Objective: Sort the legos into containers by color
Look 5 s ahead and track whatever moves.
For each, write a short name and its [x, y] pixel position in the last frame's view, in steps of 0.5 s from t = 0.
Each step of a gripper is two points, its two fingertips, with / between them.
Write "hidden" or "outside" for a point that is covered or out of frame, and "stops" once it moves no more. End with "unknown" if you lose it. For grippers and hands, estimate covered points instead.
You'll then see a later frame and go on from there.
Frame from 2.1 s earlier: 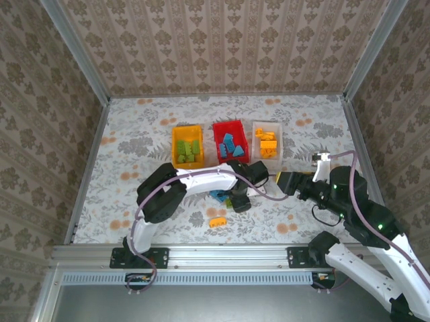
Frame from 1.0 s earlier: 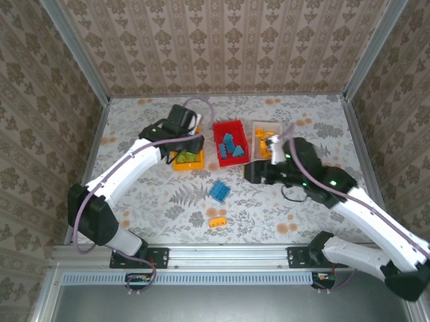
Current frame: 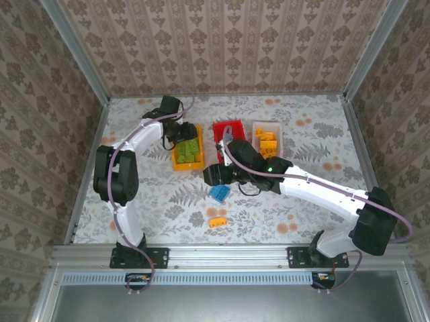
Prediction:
orange lego brick: [217, 222] [217, 222] [217, 222] [217, 222] hidden hidden hidden hidden hidden [271, 134] [271, 134]
blue lego brick: [222, 193] [222, 193] [222, 193] [222, 193] [222, 193] [222, 193] [222, 193] [223, 193] [223, 193] [224, 193] [228, 185]
robot's left gripper: [185, 139]/[194, 137] [178, 131]/[187, 128] [162, 188]/[172, 184] [152, 196]/[162, 191] [158, 195]/[167, 190] [200, 166]/[210, 163] [228, 150]/[240, 149] [217, 162]/[231, 163] [197, 193]/[211, 199] [200, 198]/[213, 206] [208, 187]/[218, 193]
robot's right gripper: [205, 175]/[220, 171] [215, 198]/[230, 189] [221, 236]/[231, 218] [218, 229]/[225, 213] [217, 220]/[220, 215] [257, 151]/[262, 150] [265, 130]/[273, 131] [262, 127]/[274, 127] [247, 178]/[260, 176] [247, 183]/[262, 181] [247, 182]/[262, 181]

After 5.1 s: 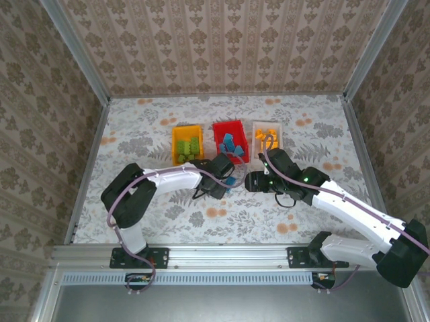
blue lego brick: [228, 184] [228, 184] [228, 184] [228, 184] [228, 184] hidden hidden [230, 180] [232, 163] [231, 146] [230, 147]
robot's left gripper: [210, 187]/[219, 192] [208, 184]/[214, 187] [228, 141]/[235, 142] [229, 142]/[238, 142] [226, 140]/[236, 140] [187, 160]/[200, 158] [168, 176]/[181, 174] [167, 178]/[181, 176] [185, 171]/[199, 169] [198, 162]/[211, 161] [195, 162]/[209, 161]
robot's right gripper: [247, 182]/[262, 181] [248, 180]/[263, 179] [247, 159]/[261, 159] [248, 155]/[261, 155] [247, 161]/[261, 162] [229, 189]/[244, 190] [223, 184]/[237, 189] [225, 180]/[231, 182] [232, 158]/[238, 160] [226, 143]/[234, 145] [224, 137]/[236, 139]

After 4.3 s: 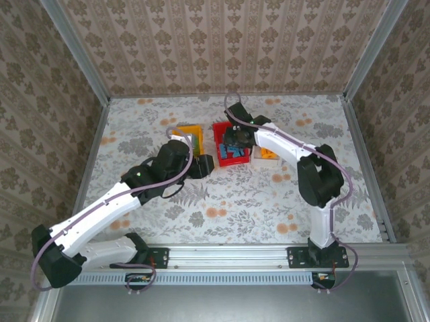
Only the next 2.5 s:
robot's left gripper: [198, 162]/[211, 161] [198, 162]/[211, 161] [163, 158]/[185, 149] [116, 171]/[141, 163] [122, 161]/[146, 158] [124, 156]/[147, 153]
robot's right gripper: [228, 142]/[235, 143] [223, 144]/[234, 145] [243, 128]/[268, 130] [302, 160]/[328, 165] [298, 154]/[322, 158] [292, 146]/[315, 148]

